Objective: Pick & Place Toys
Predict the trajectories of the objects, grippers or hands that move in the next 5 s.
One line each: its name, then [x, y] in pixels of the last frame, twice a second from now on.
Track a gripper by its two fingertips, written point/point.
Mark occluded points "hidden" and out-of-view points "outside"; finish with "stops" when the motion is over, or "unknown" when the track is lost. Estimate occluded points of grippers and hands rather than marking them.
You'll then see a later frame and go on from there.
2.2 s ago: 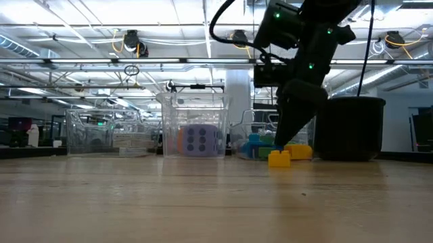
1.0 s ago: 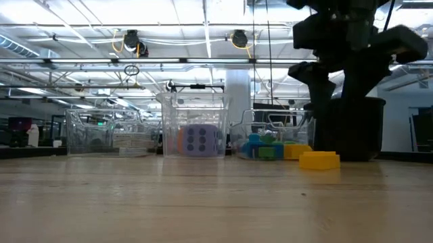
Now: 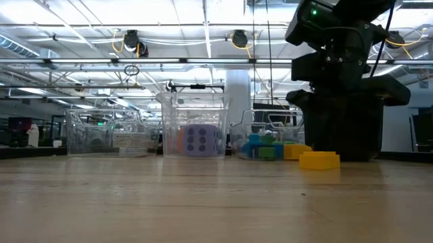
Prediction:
yellow toy building block: [319, 161] [319, 161] [314, 155] [298, 118] [281, 87] [276, 84] [273, 105] [277, 133] [279, 135] [283, 138] [286, 140]
robot's right gripper: [330, 148]/[310, 145] [329, 160]/[309, 156] [331, 164]/[319, 162] [308, 114]/[300, 117] [288, 79]/[283, 82] [282, 80]/[280, 82] [271, 103]/[272, 104] [283, 133]/[282, 134] [279, 128]/[279, 129] [260, 52]/[263, 58] outside

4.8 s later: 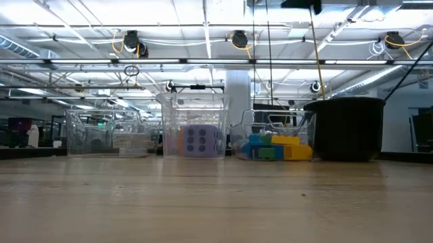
robot's left gripper: outside outside outside [151, 31]/[152, 12] [151, 37]/[153, 19] [149, 53]/[151, 43] [147, 61]/[147, 60] [137, 57]/[137, 57] [130, 62]/[130, 62] [130, 72]/[131, 70] [127, 68]/[127, 66]
robot's right gripper: outside/[279, 7] outside/[320, 1] [337, 26]/[337, 32] [329, 71]/[329, 72] [324, 85]/[324, 85] [324, 90]/[324, 90] [323, 80]/[323, 80] [326, 77]/[325, 78] [326, 82]/[326, 82] stops

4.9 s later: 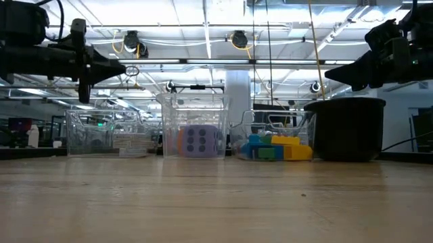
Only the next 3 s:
robot's left gripper: [128, 71]/[128, 69] [118, 45]/[117, 43] stops

